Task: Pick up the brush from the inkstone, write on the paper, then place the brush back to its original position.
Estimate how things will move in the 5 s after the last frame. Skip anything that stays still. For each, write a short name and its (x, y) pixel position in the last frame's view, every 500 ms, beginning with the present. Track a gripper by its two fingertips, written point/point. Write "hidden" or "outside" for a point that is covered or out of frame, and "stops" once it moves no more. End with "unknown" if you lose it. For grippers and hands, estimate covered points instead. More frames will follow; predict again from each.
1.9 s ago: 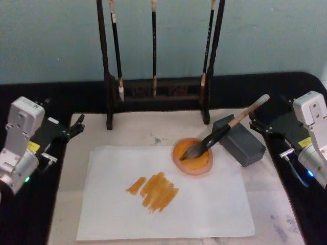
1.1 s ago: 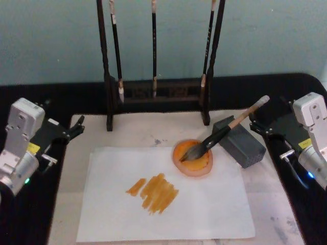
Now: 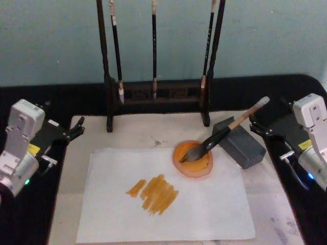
robot's right gripper: (250, 114)/(280, 97) (252, 108)/(282, 93) (265, 107)/(289, 106) (270, 116)/(283, 130) (251, 102)/(262, 117) (246, 96)/(257, 111) (243, 94)/(254, 109) (245, 96)/(253, 107) (248, 101)/(251, 104) (248, 100)/(250, 103) (247, 90)/(249, 93)

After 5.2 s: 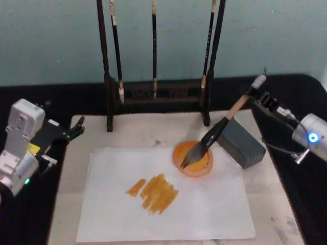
large calligraphy brush with wooden handle: (220, 126) (201, 131) (187, 142) (181, 154) (184, 158) (188, 149) (188, 148) (183, 152) (179, 157) (186, 150) (186, 145)
robot's right gripper: (243, 83)/(245, 85) (212, 84)/(216, 84) (184, 96)/(189, 93) (175, 111)/(179, 109) (180, 114)/(184, 111) (187, 105)/(191, 102) (175, 105)/(179, 102) (159, 119)/(164, 115) (168, 119)/(172, 115) (182, 109)/(186, 106) (181, 105)/(185, 103)

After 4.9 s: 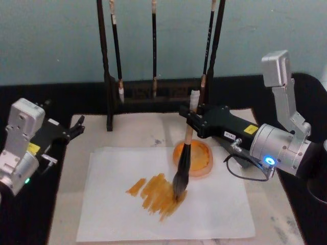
large calligraphy brush with wooden handle: (187, 147) (184, 136) (184, 130) (185, 124) (195, 106) (207, 112) (213, 127) (218, 133) (219, 133) (220, 129) (219, 129)
robot's right gripper: (182, 106)/(186, 103) (180, 94)/(185, 90) (180, 84)/(185, 81) (181, 81)/(186, 78) (210, 54)/(214, 54) (234, 72)/(236, 75) (238, 93)/(240, 96) (245, 101)/(247, 104) stops

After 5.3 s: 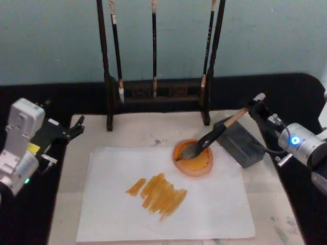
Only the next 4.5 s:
robot's right gripper: (245, 100)/(247, 104) (247, 101)/(249, 104) (247, 101)/(249, 104) (244, 97)/(250, 107) (244, 94)/(256, 113) (257, 97)/(273, 115) (238, 99)/(269, 97) (226, 121)/(259, 109) (228, 127)/(260, 115) (227, 128)/(260, 116)

